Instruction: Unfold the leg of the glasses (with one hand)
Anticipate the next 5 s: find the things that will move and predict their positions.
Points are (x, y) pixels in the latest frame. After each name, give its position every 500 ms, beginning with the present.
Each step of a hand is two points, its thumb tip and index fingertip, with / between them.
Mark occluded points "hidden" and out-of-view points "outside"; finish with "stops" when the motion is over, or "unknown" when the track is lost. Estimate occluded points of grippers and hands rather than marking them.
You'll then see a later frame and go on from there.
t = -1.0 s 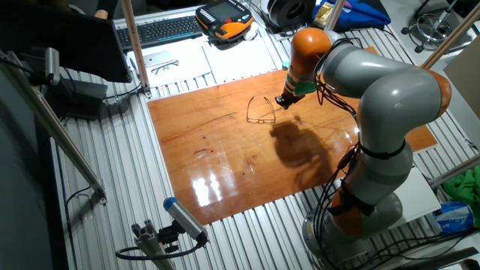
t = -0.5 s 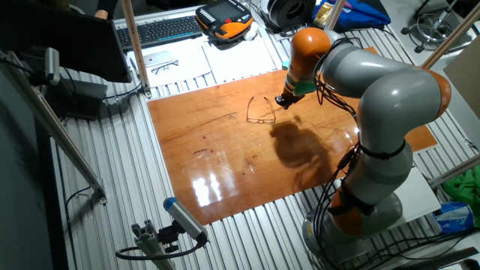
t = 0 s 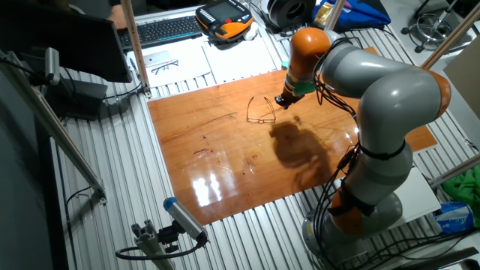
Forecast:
human hand: (114, 26)/(120, 29) (159, 23)/(167, 25) (180, 22)/(188, 24) (181, 22)/(188, 25) (180, 22)/(188, 25) (179, 22)/(186, 24) (177, 22)/(184, 24) (176, 22)/(184, 24) (177, 22)/(184, 23) (179, 23)/(186, 24) (179, 23)/(187, 25)

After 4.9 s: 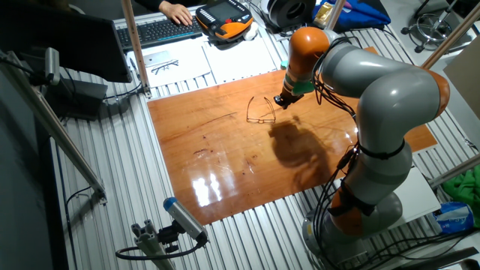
human hand: (179, 23)/(187, 25) (179, 23)/(187, 25) (175, 23)/(184, 24) (162, 24)/(170, 27) (140, 28)/(148, 32) (143, 28)/(152, 31) (145, 28)/(155, 32) (146, 28)/(156, 32) (147, 29)/(157, 33) (161, 25)/(170, 28) (169, 22)/(178, 25)

